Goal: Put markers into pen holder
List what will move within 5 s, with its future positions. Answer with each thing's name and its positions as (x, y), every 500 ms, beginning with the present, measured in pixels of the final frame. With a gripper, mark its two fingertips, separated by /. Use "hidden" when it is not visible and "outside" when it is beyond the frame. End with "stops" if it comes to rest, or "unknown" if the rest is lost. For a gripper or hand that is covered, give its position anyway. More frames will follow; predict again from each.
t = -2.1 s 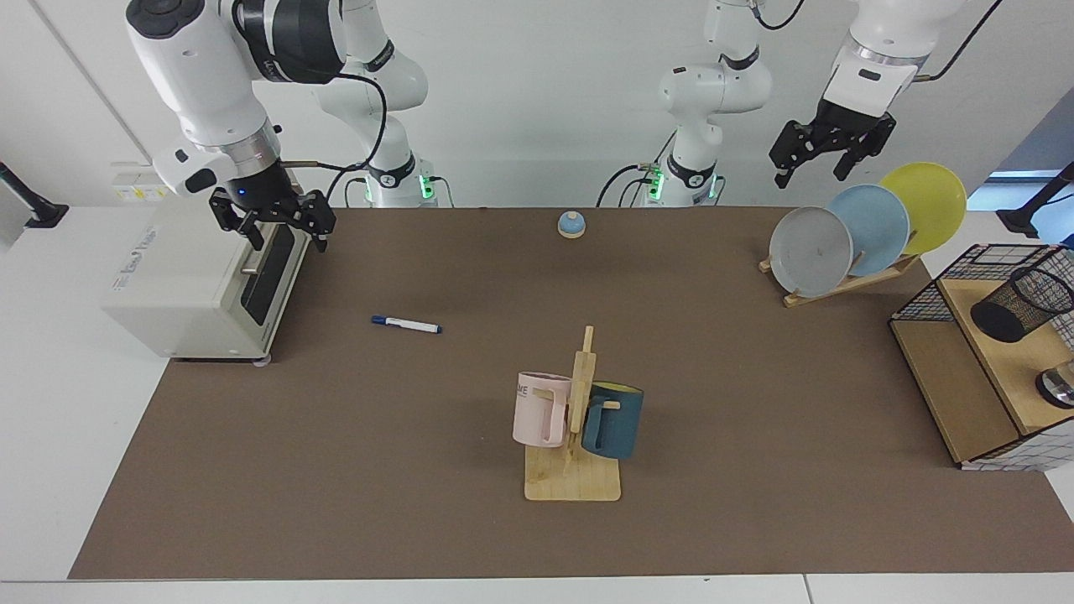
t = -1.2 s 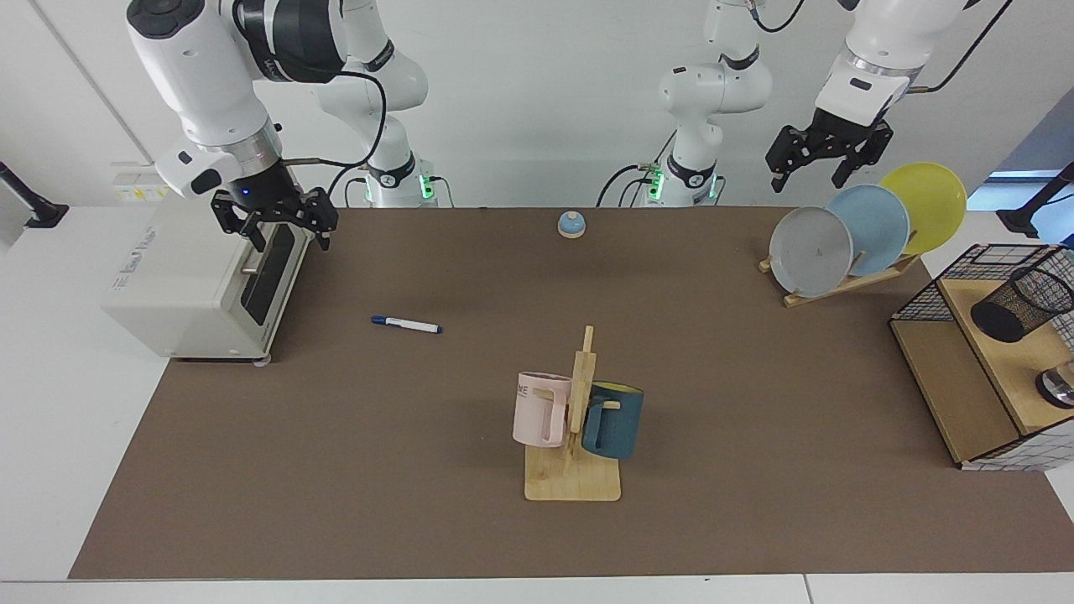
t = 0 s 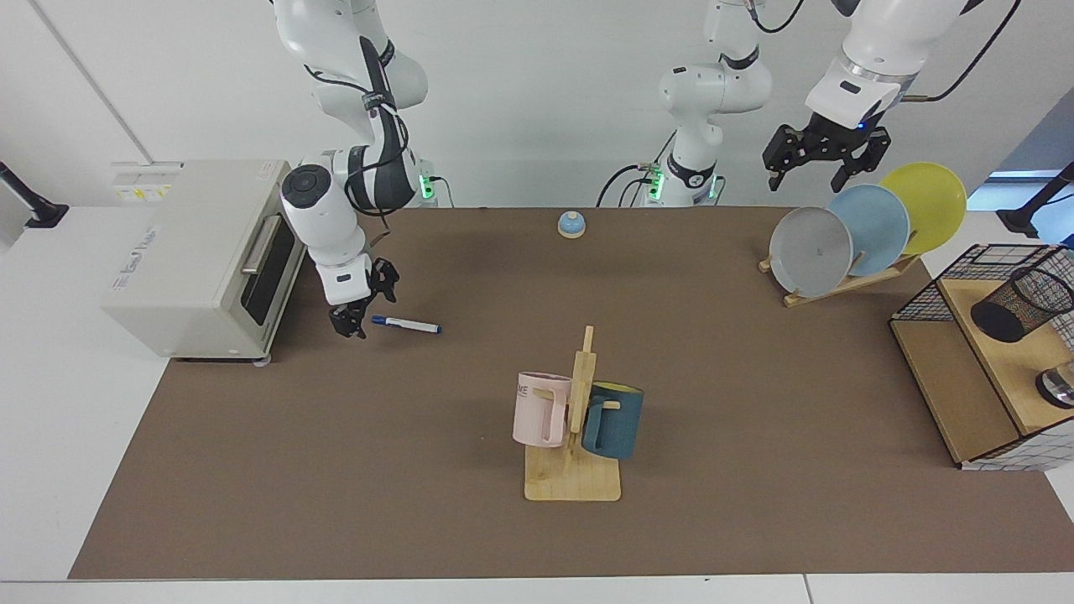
white marker with blue cap: (406, 324) (406, 324) (405, 325) (404, 330) (423, 336) (479, 325) (518, 295) (533, 261) (585, 228) (610, 219) (624, 211)
robot's left gripper: (774, 187)/(832, 188) (772, 185)/(831, 192) (757, 192)/(814, 206) (748, 200)/(800, 222) (745, 188)/(795, 210) (763, 179)/(817, 199) (743, 184)/(787, 184) (715, 203)/(735, 182) (691, 206)/(709, 181) (675, 209)/(697, 186) (663, 224)/(696, 206)
robot's right gripper: (363, 337)/(391, 303) (371, 344)/(396, 311) (375, 339)/(394, 315) (386, 331)/(391, 325) (400, 338)/(404, 331) (456, 334)/(460, 327) (493, 310)/(495, 303) (509, 269)/(509, 262) (562, 235)/(562, 228) (581, 231)/(582, 225) (599, 218)/(600, 212)

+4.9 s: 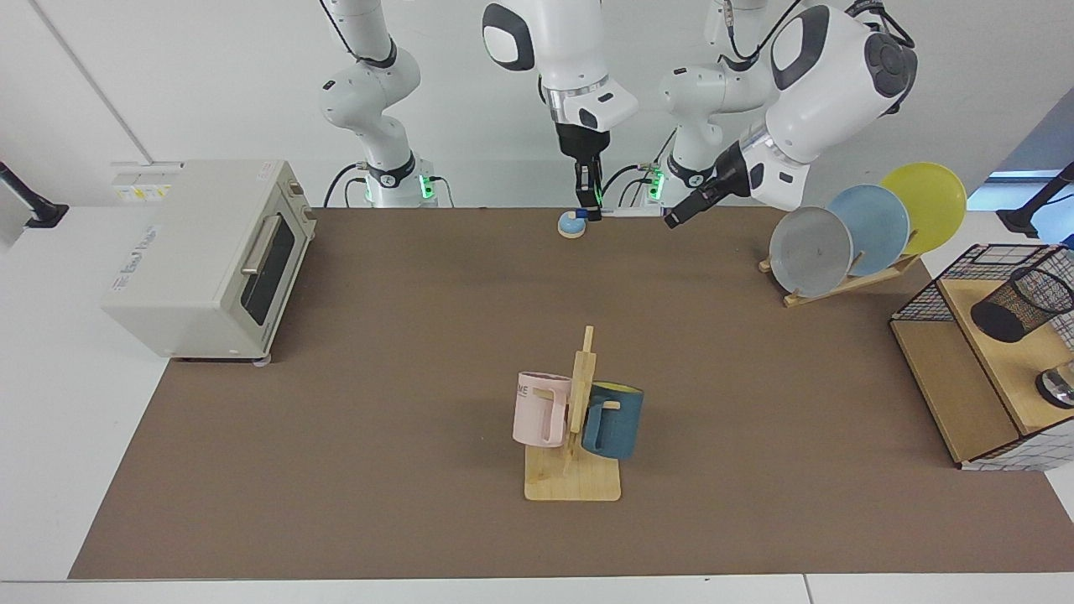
white marker with blue cap: (621, 211) (636, 208) (638, 207) (638, 206) (638, 206) (638, 206) (638, 206) (639, 206) (642, 208) (676, 220) (814, 225)
robot's left gripper: (669, 223)/(699, 203) (681, 227)/(711, 214) (733, 224)/(769, 235) (740, 203)/(781, 240) (717, 202)/(750, 242) (670, 191)/(686, 231) (657, 200)/(664, 225) (660, 210)/(662, 218) (662, 210)/(664, 218) (703, 217)/(707, 226) (837, 212)/(844, 219)
robot's right gripper: (596, 221)/(597, 215) (610, 218)/(610, 212) (612, 217)/(613, 212) (612, 218)/(613, 212) (612, 218)/(613, 212) (612, 218)/(612, 213) (612, 218)/(612, 213) (613, 219)/(614, 213) (614, 221)/(615, 212) (608, 227)/(612, 197) (522, 269)/(544, 235)

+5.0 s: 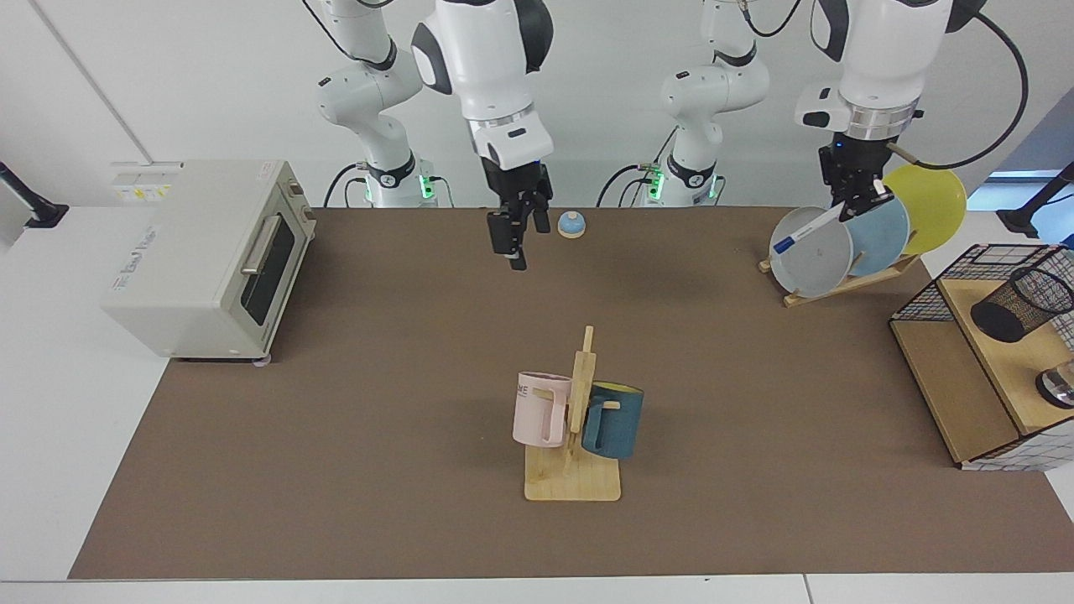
white marker with blue cap: (814, 225) (906, 203) (976, 177) (1041, 194) (1064, 238) hidden (1067, 275) (1042, 284) (1028, 288) stops
robot's left gripper: (837, 212)/(844, 219) (937, 182)/(947, 189) (1013, 148)/(1024, 155) outside outside outside outside outside outside (973, 242)/(1033, 271) (843, 253)/(904, 269)
robot's right gripper: (522, 269)/(544, 235) (393, 297)/(443, 266) (293, 276)/(356, 257) (258, 251)/(317, 249) (260, 248)/(315, 251) (256, 248)/(311, 251) (255, 248)/(310, 251) (252, 249)/(305, 253) (252, 248)/(305, 253) (245, 247)/(298, 253) (232, 233)/(288, 239)

